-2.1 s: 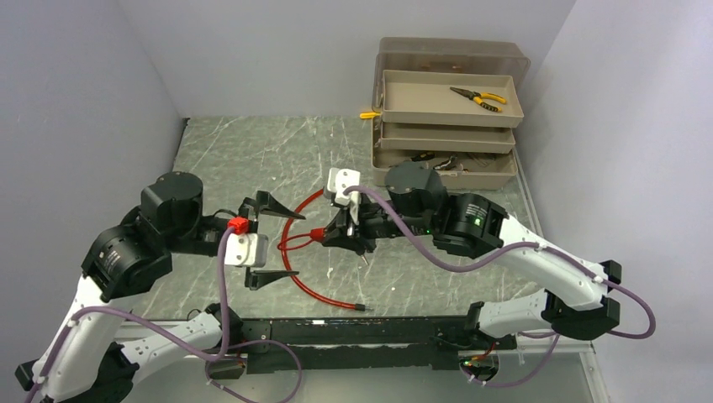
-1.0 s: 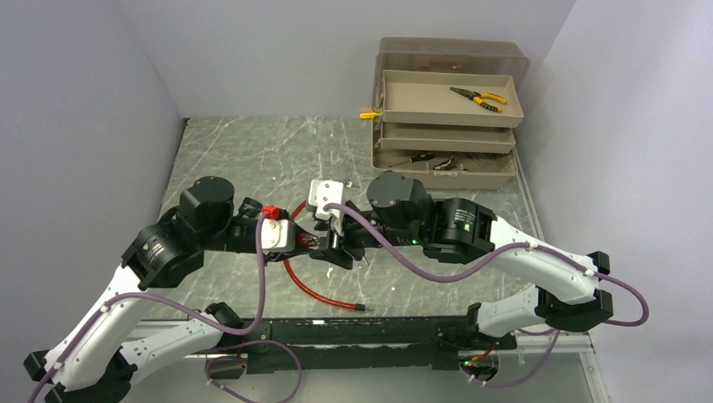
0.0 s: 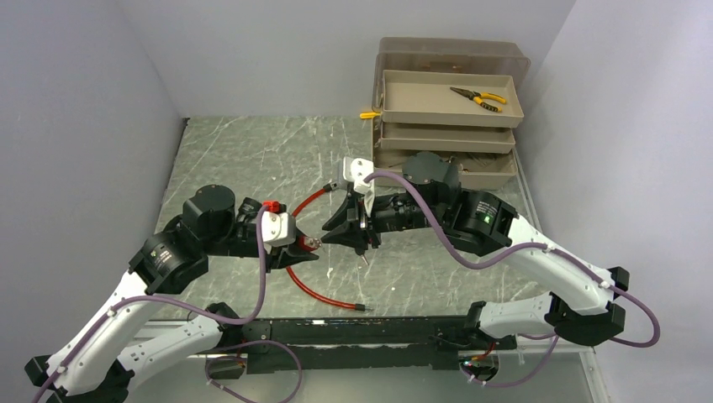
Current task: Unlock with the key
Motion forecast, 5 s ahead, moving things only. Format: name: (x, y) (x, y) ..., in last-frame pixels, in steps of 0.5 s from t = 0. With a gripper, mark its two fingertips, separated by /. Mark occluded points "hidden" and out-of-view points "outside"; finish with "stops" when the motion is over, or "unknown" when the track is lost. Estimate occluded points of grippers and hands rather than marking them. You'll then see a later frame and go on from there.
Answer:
red cable padlock: (300, 242) (300, 242) (300, 242) (300, 240) (302, 239) (304, 244) (307, 251) stops
robot's left gripper: (318, 247)/(318, 256) (318, 247)/(319, 255) (317, 247)/(317, 255) (319, 244)/(319, 252) (320, 243)/(320, 251) (324, 253)/(323, 261) (326, 258)/(324, 267) stops
robot's right gripper: (322, 239)/(322, 229) (312, 245)/(312, 236) (313, 240)/(313, 240) (315, 236)/(315, 236) (317, 235)/(317, 234) (320, 244)/(320, 244) (322, 248)/(322, 248) (324, 249)/(323, 249) (325, 251)/(325, 251) (320, 254)/(320, 253) (317, 247)/(317, 246)

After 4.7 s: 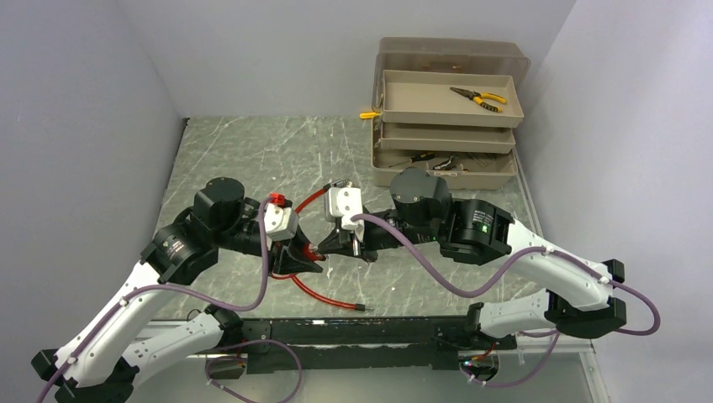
red cable padlock: (306, 254) (305, 250) (302, 252) (298, 254) (294, 252) (289, 242) (288, 225) (292, 216) (292, 214) (293, 220) (298, 226)
small silver keys: (321, 252) (320, 248) (316, 250) (313, 251) (308, 250) (304, 246) hidden (306, 218) (308, 215) (309, 220) (316, 228)
robot's left gripper: (325, 261)/(323, 269) (323, 256)/(322, 264) (323, 252)/(322, 261) (317, 257)/(316, 266) (311, 259)/(311, 267) (297, 240)/(297, 248) (293, 219)/(293, 228) (299, 202)/(300, 209) (300, 194)/(302, 202) (312, 215)/(313, 224) (317, 225)/(318, 234)
robot's right gripper: (318, 249)/(318, 248) (322, 244)/(322, 244) (324, 243)/(324, 242) (312, 248)/(312, 248) (301, 250)/(301, 249) (297, 239)/(297, 238) (297, 224)/(297, 224) (306, 214)/(306, 214) (325, 204)/(332, 199) (350, 209)/(357, 188) (325, 253)/(327, 219)

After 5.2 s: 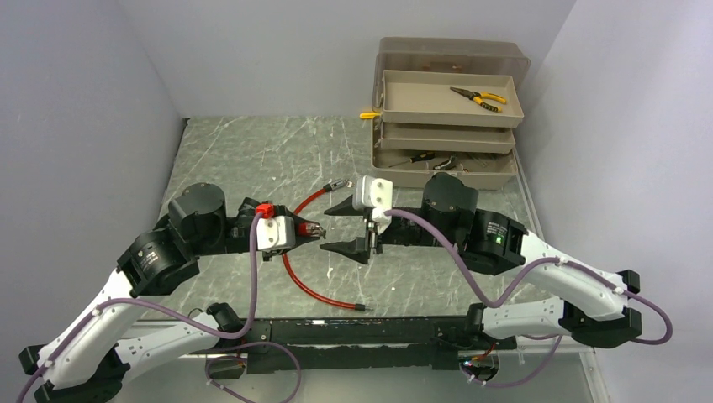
robot's right gripper: (320, 244)/(324, 214) (312, 230)/(312, 229) (313, 233)/(313, 228) (316, 231)/(316, 226) (321, 228)/(321, 223) (332, 212)/(333, 208) (315, 228)/(316, 220) (314, 237)/(314, 225) (320, 234)/(321, 214) (316, 242)/(315, 234) (314, 240)/(314, 239)

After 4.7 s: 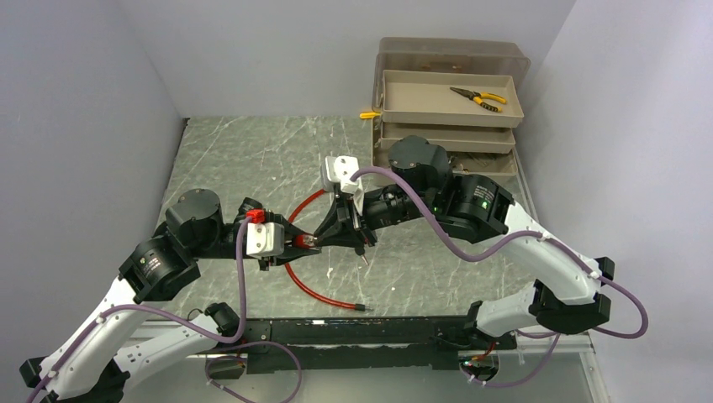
small silver keys: (315, 243) (318, 243) (318, 242) (317, 240) (316, 239) (316, 238) (316, 236) (317, 233) stops
robot's right gripper: (315, 242)/(314, 236) (314, 239)/(314, 238) (318, 234)/(318, 233) (322, 231)/(322, 230) (329, 233)/(329, 221) (315, 240)/(315, 221) (314, 237)/(314, 227) (317, 229)/(317, 229) (320, 228)/(320, 227) stops

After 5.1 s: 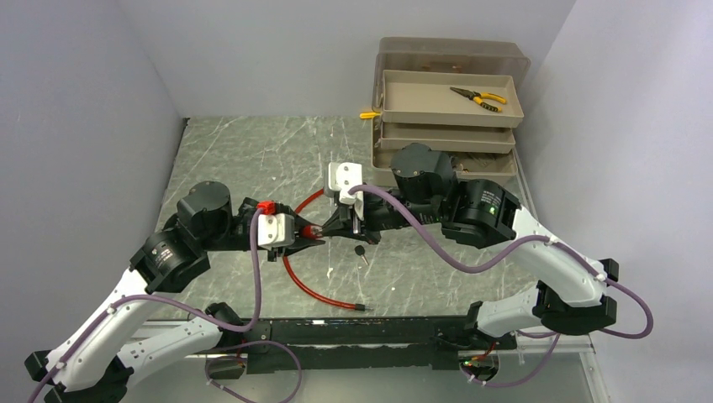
red cable padlock: (306, 232) (300, 239) (312, 235) (319, 232) (317, 233) (315, 234) (314, 233) (310, 234) (303, 239) (304, 239) (293, 250)
small silver keys: (322, 233) (319, 246) (333, 235) (341, 229) (338, 230) (335, 230) (333, 231) (328, 233) hidden (324, 238) (313, 250)
robot's left gripper: (324, 232)/(325, 241) (320, 240)/(320, 249) (332, 242)/(332, 249) (328, 243)/(328, 250) (325, 245)/(326, 251) (325, 246)/(326, 252) (325, 244)/(325, 250) (322, 244)/(323, 250) (314, 252)/(315, 258) (311, 255)/(312, 261) (306, 255)/(306, 263)
robot's right gripper: (323, 229)/(323, 228) (345, 226)/(352, 190) (358, 223)/(367, 200) (377, 194)/(377, 194) (345, 210)/(346, 209) (342, 207)/(342, 206) (335, 213)/(335, 213) (330, 213)/(330, 213) (319, 220)/(319, 220) (321, 226)/(321, 226) (362, 198)/(381, 181)

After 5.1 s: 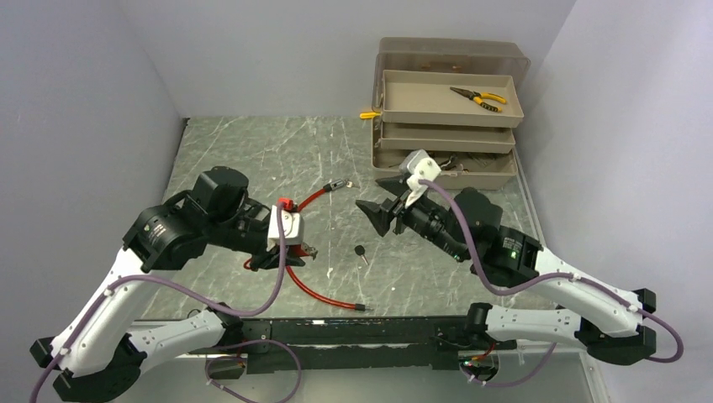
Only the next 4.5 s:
red cable padlock: (291, 253) (302, 245) (304, 242) (307, 239) (308, 239) (308, 239) (307, 236) (305, 232) (303, 227) (305, 216)
small silver keys: (311, 252) (320, 245) (323, 240) (325, 237) (325, 238) (325, 238) (325, 235) (323, 231) (322, 226) (322, 217)
robot's left gripper: (306, 254)/(305, 263) (316, 249)/(315, 257) (320, 244)/(320, 252) (320, 243)/(320, 251) (320, 245)/(320, 253) (321, 246)/(320, 253) (321, 247)/(320, 255) (315, 249)/(315, 256) (307, 229)/(307, 238) (312, 208)/(312, 216)
robot's right gripper: (357, 200)/(375, 181) (341, 236)/(346, 213) (333, 239)/(336, 225) (327, 237)/(328, 231) (326, 237)/(327, 232) (324, 241)/(325, 231) (323, 236)/(324, 236) (320, 240)/(320, 239) (316, 229)/(316, 228) (320, 215)/(321, 215)

